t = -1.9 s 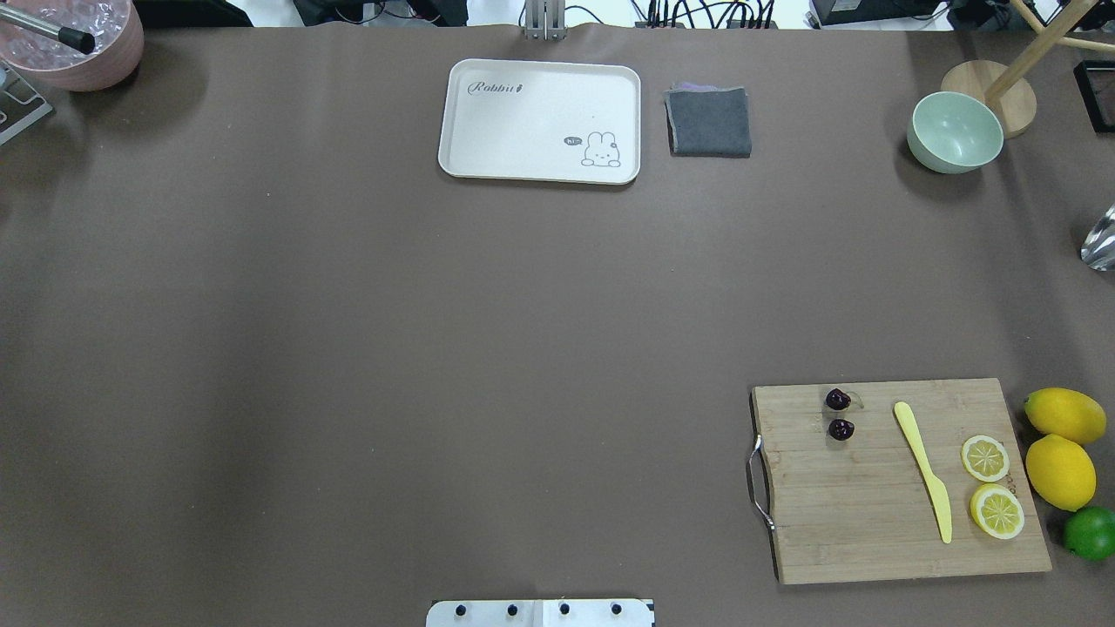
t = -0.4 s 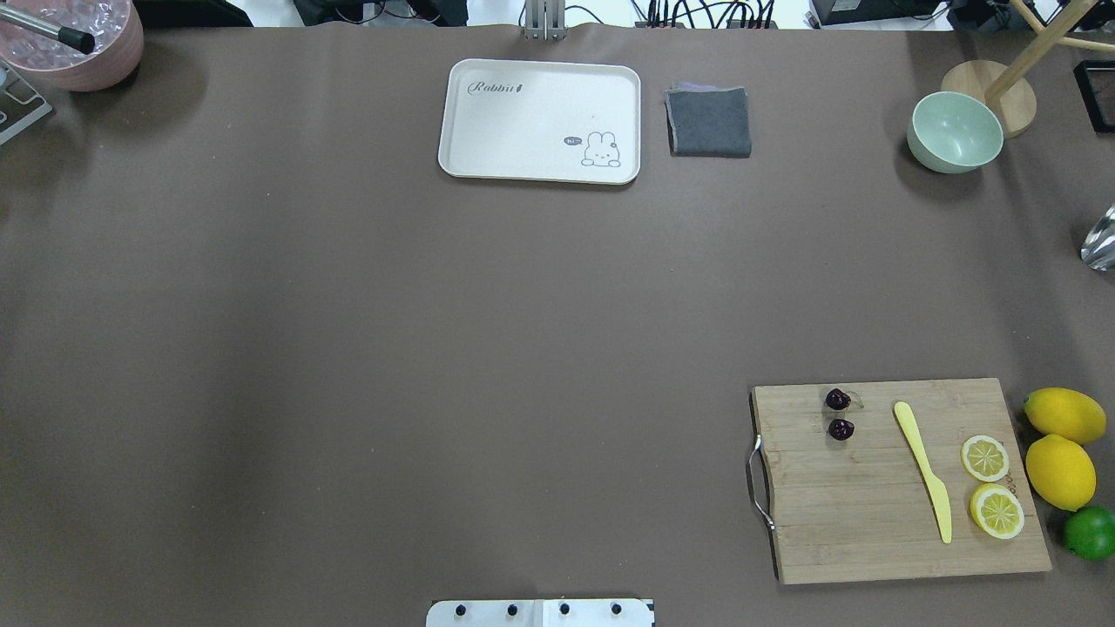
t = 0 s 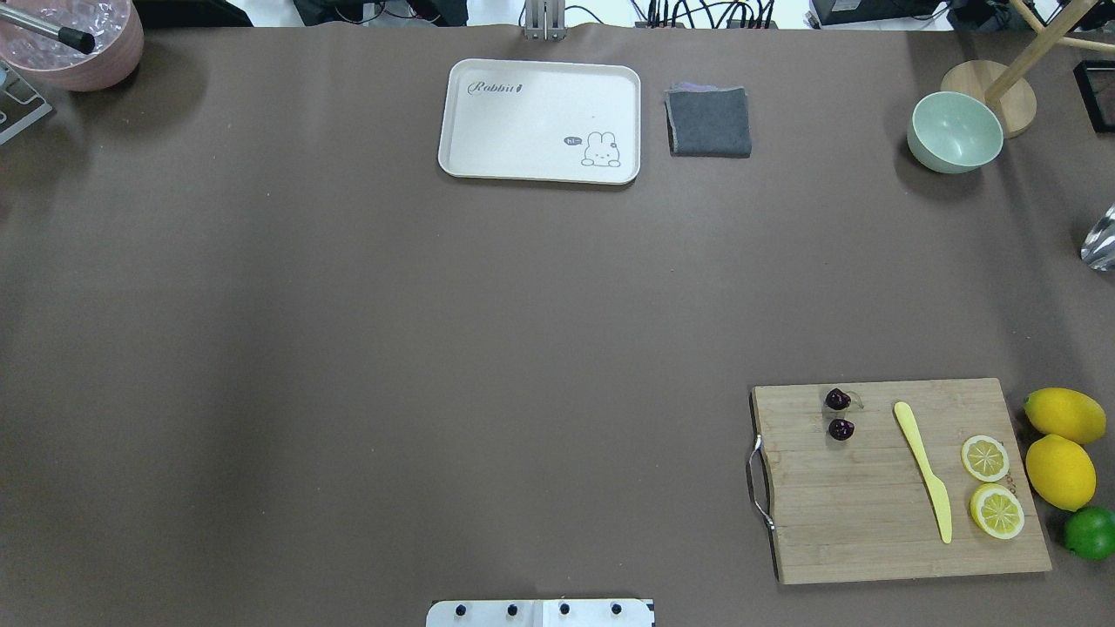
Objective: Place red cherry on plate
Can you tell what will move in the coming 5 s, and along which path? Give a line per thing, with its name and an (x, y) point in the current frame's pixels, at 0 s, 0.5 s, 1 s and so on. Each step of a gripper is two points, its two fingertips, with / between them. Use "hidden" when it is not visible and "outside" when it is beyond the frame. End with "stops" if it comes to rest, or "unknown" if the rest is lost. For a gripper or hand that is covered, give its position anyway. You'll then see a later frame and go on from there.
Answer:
round white plate: hidden hidden hidden hidden hidden hidden hidden (0, 321) (15, 236) (129, 191) (292, 227)
robot's left gripper: outside outside outside outside outside outside outside outside outside (48, 195)/(51, 194) (227, 244)/(229, 242)

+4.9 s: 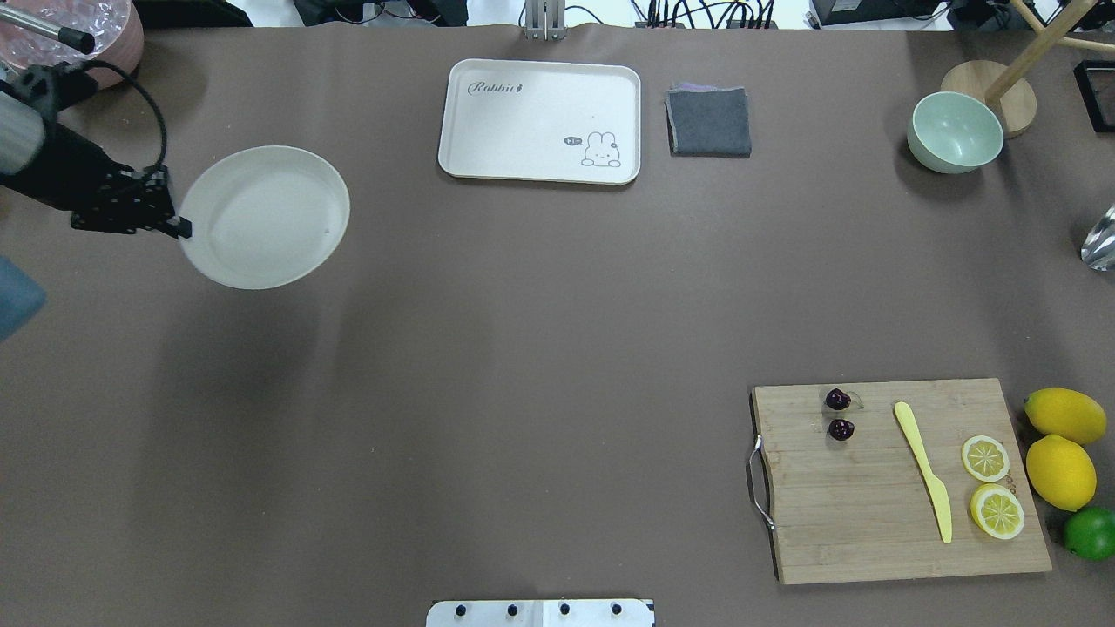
round white plate: (265, 216) (373, 259) (480, 302) (535, 327) stops
pair of dark red cherries: (840, 415) (840, 415) (840, 415) (840, 415) (840, 415) (840, 415) (840, 415) (840, 415) (839, 414) (831, 410) (775, 380)
robot's left gripper: (181, 231)/(184, 230) (358, 291)/(361, 290) (442, 337)/(445, 336) (462, 347)/(465, 346) (452, 350)/(474, 341) (418, 324)/(476, 297) (412, 301)/(472, 275) (410, 298)/(471, 271) (411, 297)/(471, 271) (409, 297)/(470, 271) (395, 282)/(455, 257)
robot's right gripper: outside outside (1042, 197)/(1109, 197) (963, 222)/(1032, 221) (919, 253)/(988, 252) (856, 315)/(925, 311) (828, 379)/(897, 380) (806, 417)/(873, 418) (820, 416)/(856, 416) (827, 413)/(843, 413) (782, 383)/(798, 384)

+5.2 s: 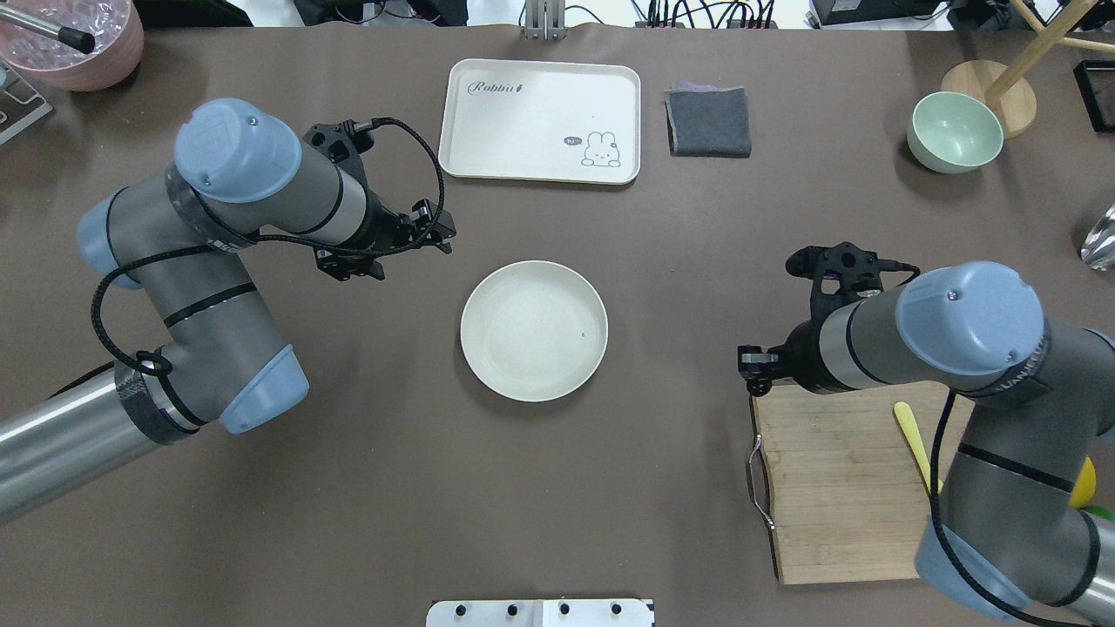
pair of dark red cherries: (758, 371) (620, 354) (543, 354) (530, 356) stops
robot's left gripper: (381, 271)/(442, 248) (326, 240)/(388, 221) (303, 229)/(365, 212) (298, 231)/(360, 214) (303, 230)/(365, 213) (293, 209)/(356, 198) (206, 170)/(272, 162) (28, 159)/(102, 160) outside outside outside
robot's right gripper: (747, 371)/(763, 372) (615, 350)/(631, 351) (535, 355)/(550, 357) (526, 349)/(541, 350) (520, 341)/(554, 345) (522, 307)/(591, 318) (656, 256)/(734, 267) (905, 232)/(983, 221) outside outside outside

